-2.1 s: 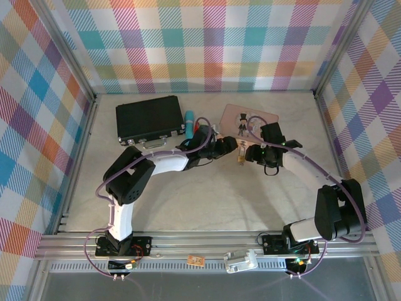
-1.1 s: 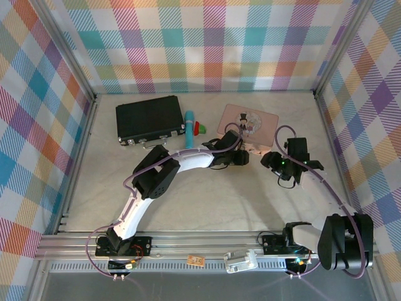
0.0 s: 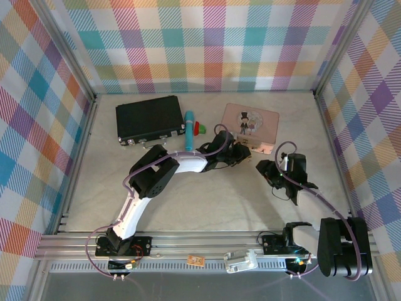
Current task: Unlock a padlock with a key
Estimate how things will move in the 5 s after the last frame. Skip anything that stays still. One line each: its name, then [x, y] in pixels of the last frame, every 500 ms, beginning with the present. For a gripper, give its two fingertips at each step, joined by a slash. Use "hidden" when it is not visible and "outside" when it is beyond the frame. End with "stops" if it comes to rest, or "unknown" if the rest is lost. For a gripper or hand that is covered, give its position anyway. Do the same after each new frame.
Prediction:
brass padlock with key: [248, 152] [249, 150] [250, 149] [251, 146] [252, 141] [250, 137] [247, 133] [247, 141] [248, 152] [245, 155] [246, 157]
robot's left gripper: [250, 152]/[252, 151] [253, 149]/[254, 147] [254, 147]/[255, 146] [254, 145]/[255, 144] [254, 143]/[255, 142] [253, 137]/[254, 136] [249, 133]/[250, 132] [252, 140]/[253, 139] [251, 155]/[253, 154] [244, 160]/[250, 157] [215, 145]/[224, 141]
robot's right gripper: [258, 164]/[263, 169] [257, 154]/[259, 159] [255, 153]/[255, 155] [255, 150]/[255, 151] [255, 148]/[255, 149] [254, 143]/[254, 143] [252, 138]/[251, 138] [255, 140]/[253, 146] [269, 146]/[274, 157] [265, 159]/[274, 166] [248, 160]/[258, 162]

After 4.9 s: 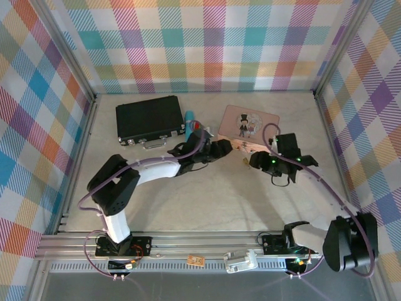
brass padlock with key: [246, 157] [246, 157] [246, 157] [245, 156] [244, 154] [241, 147] [236, 146] [235, 147] [235, 147] [234, 145] [232, 144]
robot's left gripper: [222, 148]/[231, 144] [210, 143]/[218, 139] [213, 145]/[220, 141] [219, 147]/[224, 143] [223, 146]/[228, 142] [225, 147]/[229, 143] [229, 143]/[233, 140] [232, 141]/[235, 139] [236, 141]/[236, 141] [233, 139]/[233, 138] [228, 136]/[228, 136]
robot's right gripper: [252, 160]/[262, 163] [247, 159]/[255, 158] [244, 162]/[250, 160] [244, 158]/[247, 157] [244, 159]/[246, 158] [245, 153]/[245, 152] [239, 149]/[240, 149] [238, 149]/[238, 149] [238, 149]/[238, 148] [244, 136]/[252, 135] [255, 136]/[264, 139]

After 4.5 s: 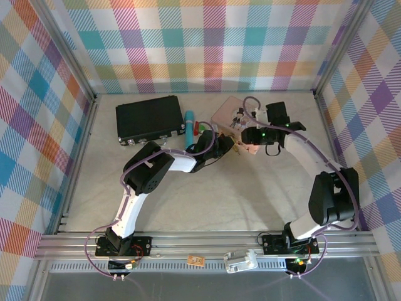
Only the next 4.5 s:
brass padlock with key: [234, 145] [232, 144] [229, 142] [225, 139] [223, 151] [222, 172] [220, 176] [217, 179] stops
robot's left gripper: [233, 139]/[233, 138] [228, 136]/[228, 136] [223, 133]/[223, 133] [219, 132]/[219, 132] [223, 139]/[223, 139] [221, 170]/[221, 170] [210, 172]/[226, 173] [179, 142]/[201, 141] [116, 154]/[139, 149] [122, 153]/[144, 150]
robot's right gripper: [243, 136]/[252, 135] [255, 136]/[264, 140] [259, 136]/[267, 140] [265, 135]/[274, 140] [263, 134]/[284, 140] [264, 150]/[285, 154] [263, 153]/[284, 154] [259, 149]/[281, 146] [263, 143]/[285, 141] [265, 144]/[286, 144]

